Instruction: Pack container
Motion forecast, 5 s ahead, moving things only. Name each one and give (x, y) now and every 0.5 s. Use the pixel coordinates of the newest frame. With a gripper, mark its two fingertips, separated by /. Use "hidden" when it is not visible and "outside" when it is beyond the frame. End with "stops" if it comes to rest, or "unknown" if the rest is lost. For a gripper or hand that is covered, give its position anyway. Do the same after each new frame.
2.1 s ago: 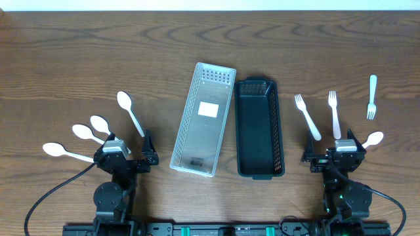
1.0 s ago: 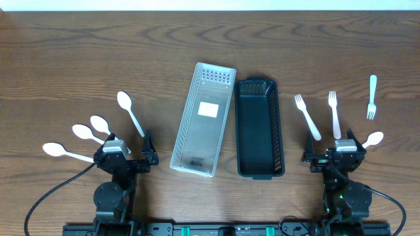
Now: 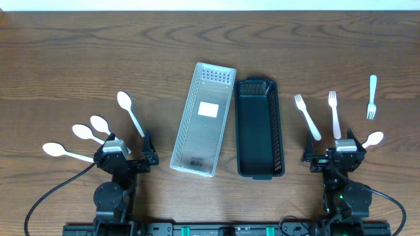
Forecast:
clear plastic basket: (203, 119) (203, 119) (203, 119) (203, 119) (203, 119) (203, 119) (207, 121) (212, 122) stops
robot's left gripper: (114, 135)/(147, 132) (117, 137)/(149, 133) (105, 120)/(142, 112) (127, 134)/(155, 127) (143, 136)/(147, 135) (159, 139)/(160, 139) (182, 146)/(183, 146) (184, 145)/(186, 146) (155, 129)/(183, 131) (117, 129)/(153, 121) (105, 131)/(139, 118)
robot's right gripper: (310, 131)/(347, 130) (310, 129)/(347, 130) (314, 125)/(351, 126) (319, 133)/(332, 134) (307, 144)/(311, 145) (290, 155)/(290, 155) (285, 155)/(285, 155) (278, 152)/(281, 152) (289, 135)/(313, 136) (321, 87)/(360, 87) (310, 106)/(341, 100)

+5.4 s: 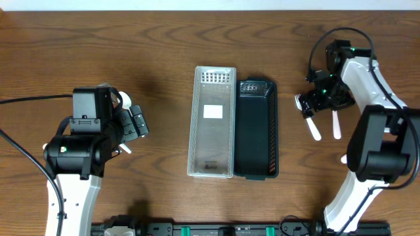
white plastic fork: (308, 117) (308, 117) (308, 117) (307, 104) (307, 91) (288, 90) (258, 113) (256, 133) (255, 135) stops
robot's right gripper: (304, 117)/(332, 110) (295, 121)/(320, 113) (304, 118)/(312, 116) (307, 118)/(309, 117) (311, 110)/(313, 110) (284, 85)/(287, 85) (253, 112)/(255, 113) (251, 130)/(263, 131) (257, 83)/(282, 83) (353, 71)/(390, 74) (328, 107)/(357, 108)

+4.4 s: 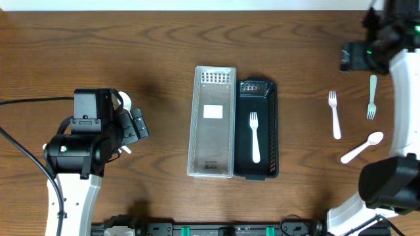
white plastic fork: (335, 115) (335, 115) (335, 115) (336, 114) (327, 102) (275, 106) (257, 127) (245, 137) stops
robot's right gripper: (348, 64)/(386, 66) (331, 103)/(362, 104) (329, 111)/(346, 111) (333, 110)/(335, 111) (324, 94)/(327, 95) (270, 95)/(273, 95) (253, 123)/(256, 123) (248, 123)/(261, 122) (339, 45)/(366, 51) (386, 82)/(417, 94) (361, 99)/(389, 109)

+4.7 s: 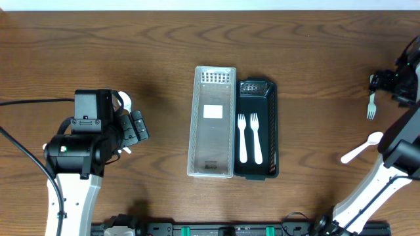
mint plastic fork: (372, 97) (372, 97) (372, 97) (372, 97) (371, 96) (370, 96) (353, 73) (331, 45) hidden (251, 128) (247, 129)
robot's right gripper: (371, 94)/(400, 105) (358, 104)/(384, 113) (354, 106)/(381, 116) (356, 107)/(377, 114) (360, 108)/(373, 112) (363, 109)/(370, 111) (359, 111)/(365, 113) (321, 67)/(329, 68) (259, 102)/(266, 103) (250, 142)/(256, 142) (244, 128)/(259, 129)

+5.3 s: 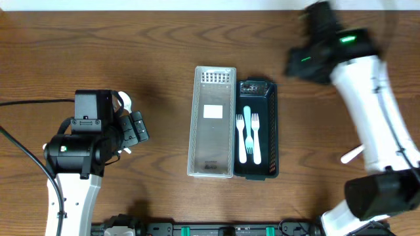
white plastic spoon: (363, 147) (363, 147) (363, 147) (363, 147) (363, 147) (363, 147) (363, 146) (356, 137) (323, 106) (263, 105) (248, 125)
robot's right gripper: (297, 67)/(320, 74) (399, 103)/outside (369, 129)/(386, 155) (367, 142)/(382, 164) (363, 135)/(379, 155) (356, 134)/(370, 154) (360, 139)/(366, 148) (362, 142)/(362, 142) (321, 81)/(321, 82) (255, 105)/(256, 105) (240, 119)/(254, 119)

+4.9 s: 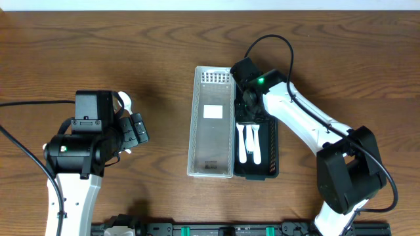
white plastic spoon: (130, 113) (130, 113) (130, 113) (130, 113) (130, 113) (130, 113) (139, 111) (162, 106) (186, 102) (204, 118) (217, 125)
robot's left gripper: (105, 140)/(140, 127) (105, 140)/(140, 127) (100, 104)/(131, 86) (115, 118)/(141, 103) (120, 121)/(146, 109) (125, 118)/(140, 111) (131, 116)/(134, 115) (132, 109)/(132, 109) (189, 99)/(189, 99) (208, 119)/(209, 119) (196, 118)/(214, 121)
robot's right gripper: (244, 119)/(251, 119) (242, 104)/(258, 104) (328, 40)/(355, 48) (358, 45)/(386, 55) (352, 50)/(380, 59) stops

